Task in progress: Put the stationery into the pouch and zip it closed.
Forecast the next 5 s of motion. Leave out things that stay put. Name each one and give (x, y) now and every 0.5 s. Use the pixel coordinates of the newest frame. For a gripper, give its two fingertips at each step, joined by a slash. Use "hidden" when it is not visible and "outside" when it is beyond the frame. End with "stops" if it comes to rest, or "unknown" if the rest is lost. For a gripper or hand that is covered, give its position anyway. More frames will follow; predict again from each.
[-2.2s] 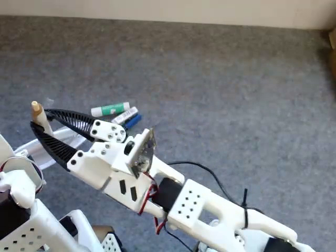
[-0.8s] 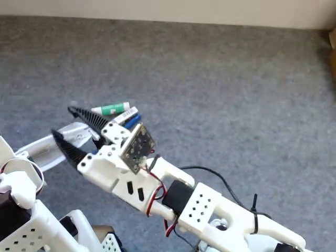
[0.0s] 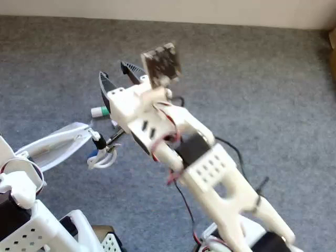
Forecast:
blue marker pen: (114, 137) (114, 137) (114, 137) (114, 137) (114, 137) (114, 137) (115, 138) (116, 138) (120, 142) (127, 149) (136, 154)
right gripper: (101, 72)/(122, 62) (111, 88)/(133, 81) (123, 107)/(143, 106) (127, 114)/(145, 115) (129, 119)/(145, 122) (126, 116)/(143, 119) (128, 118)/(143, 121) (129, 120)/(142, 122) (130, 121)/(139, 123) (132, 124)/(140, 126) (134, 129)/(141, 130)

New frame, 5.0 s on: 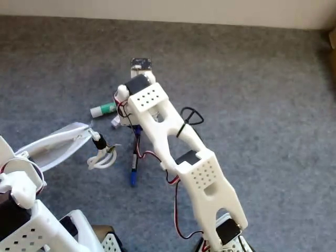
blue marker pen: (136, 154) (139, 143) (140, 129) (113, 124) (87, 120) (61, 115) (58, 113) (63, 111) (65, 155) (62, 151) (64, 105)
right gripper: (134, 129)/(141, 130) (137, 118)/(144, 118) (138, 102)/(146, 102) (112, 99)/(121, 98) (86, 97)/(95, 94) (60, 94)/(70, 90) (58, 91)/(69, 87) (65, 88)/(75, 84) (56, 133)/(67, 128) (54, 132)/(65, 127) (67, 82)/(76, 79)

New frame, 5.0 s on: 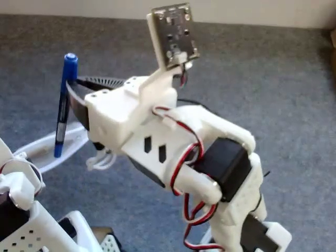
blue marker pen: (64, 105) (59, 111) (59, 108) (51, 131) (57, 152) (48, 150) stops
right gripper: (67, 82)/(76, 79) (57, 88)/(66, 85) (61, 91)/(70, 87) (50, 123)/(58, 117) (48, 131)/(66, 111) (61, 117)/(88, 90) (88, 93)/(119, 71) (96, 85)/(122, 69) (107, 85)/(132, 78) (107, 90)/(129, 87) (113, 100)/(132, 100)

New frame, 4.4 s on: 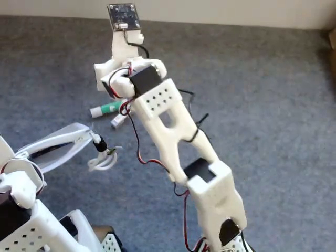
white boxed eraser: (123, 116) (123, 116) (123, 116) (123, 116) (123, 116) (123, 116) (124, 116) (125, 118) (130, 123) (135, 129) hidden
right gripper: (106, 88)/(128, 84) (112, 98)/(132, 98) (116, 107)/(134, 110) (117, 113)/(134, 117) (115, 107)/(133, 111) (110, 104)/(128, 107) (109, 109)/(126, 109) (115, 116)/(131, 111) (124, 119)/(138, 112) (133, 122)/(146, 113) (135, 130)/(145, 118)

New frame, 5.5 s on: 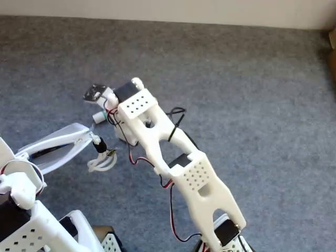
white boxed eraser: hidden hidden hidden hidden hidden (151, 132) hidden hidden (143, 132) (142, 128) (143, 121)
right gripper: (136, 138)/(142, 124) (134, 138)/(140, 123) (138, 138)/(142, 125) (146, 137)/(149, 125) (146, 134)/(151, 124) (146, 132)/(153, 123) (136, 134)/(143, 125) (133, 134)/(140, 126) (136, 134)/(143, 126) (136, 129)/(144, 122) (136, 122)/(145, 115)

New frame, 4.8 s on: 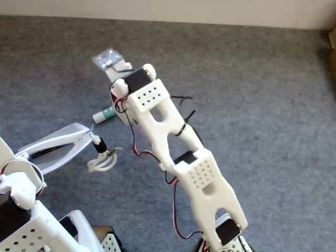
white boxed eraser: (142, 123) (145, 119) hidden hidden (114, 114) (83, 129) (59, 141) (50, 135) (54, 140) (54, 142) (49, 145)
right gripper: (135, 124)/(143, 117) (138, 118)/(148, 112) (134, 123)/(145, 117) (120, 118)/(135, 112) (100, 114)/(120, 106) (69, 131)/(88, 118) (46, 143)/(60, 128) (38, 134)/(53, 122) (42, 138)/(57, 124) (45, 138)/(62, 115) (53, 141)/(64, 125)

